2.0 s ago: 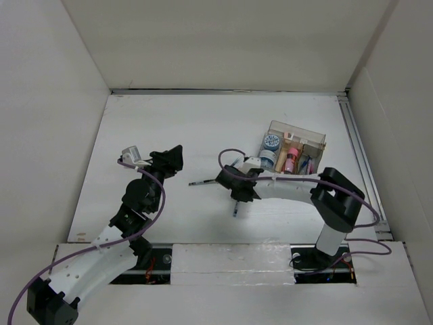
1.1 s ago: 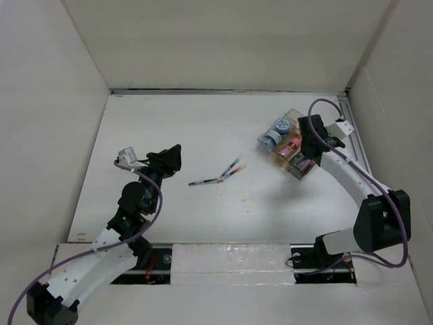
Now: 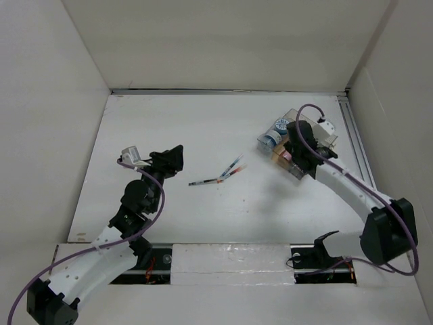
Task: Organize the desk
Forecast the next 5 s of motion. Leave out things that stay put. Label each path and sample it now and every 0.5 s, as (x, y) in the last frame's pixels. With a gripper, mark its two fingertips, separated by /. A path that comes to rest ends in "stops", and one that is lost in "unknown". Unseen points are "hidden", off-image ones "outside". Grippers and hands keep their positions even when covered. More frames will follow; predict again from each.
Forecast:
black pen: (205, 181) (205, 181) (205, 181) (206, 182) (207, 183) (220, 164) (262, 137) (304, 155) stops
robot's left gripper: (168, 150)/(180, 145) (158, 151)/(169, 145) (154, 152)/(165, 146) (154, 153)/(165, 146) (151, 153)/(162, 146) (152, 153)/(163, 146) (158, 153)/(169, 147) stops
robot's right gripper: (291, 143)/(291, 143) (207, 179)/(223, 176) (196, 176)/(209, 168) (197, 187)/(206, 179) (203, 183)/(205, 182) (206, 175)/(207, 175) (281, 123)/(282, 124) (320, 147)/(320, 148) (317, 150)/(318, 152) (292, 144)/(292, 144) (233, 175)/(241, 179)

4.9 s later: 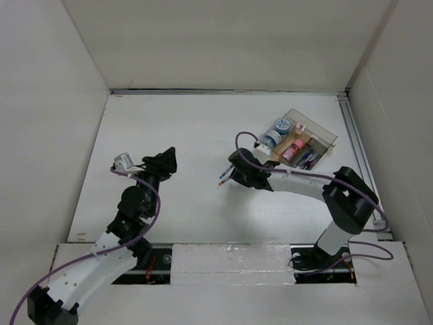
orange pen: (232, 176) (231, 174) (230, 172) (230, 172) (230, 172) (230, 172) (231, 173) (243, 179) (296, 153) (306, 162) (306, 162)
robot's right gripper: (234, 174)/(240, 177) (230, 170)/(237, 175) (234, 171)/(238, 174) (237, 170)/(239, 172) (236, 169)/(239, 171) (235, 167)/(237, 168) (233, 167)/(236, 168) (245, 174)/(246, 175) (299, 141)/(300, 142) (318, 150)/(319, 150) (311, 145)/(313, 148)

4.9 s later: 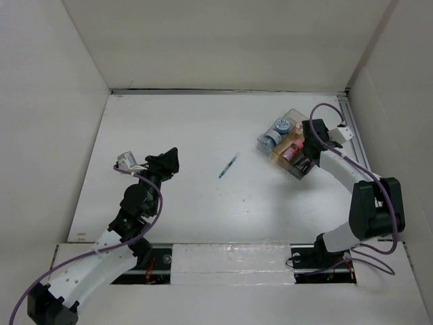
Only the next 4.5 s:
light blue pen: (229, 165) (229, 165) (229, 165) (231, 163) (260, 142) (302, 155) (305, 159) (306, 160) hidden (308, 160)
robot's left gripper: (163, 153)/(175, 147) (163, 153)/(175, 148) (163, 153)/(175, 147) (163, 153)/(175, 147) (164, 153)/(176, 148) (165, 153)/(177, 148) (165, 153)/(177, 148) (184, 150)/(199, 149) (178, 146)/(193, 145) (178, 150)/(193, 146)
robot's right gripper: (314, 145)/(318, 151) (237, 148)/(244, 152) (226, 162)/(235, 165) (233, 161)/(233, 161) (265, 137)/(265, 137) (312, 153)/(312, 153) (307, 148)/(312, 156) (275, 124)/(290, 138) (226, 155)/(240, 153) (204, 186)/(218, 181)

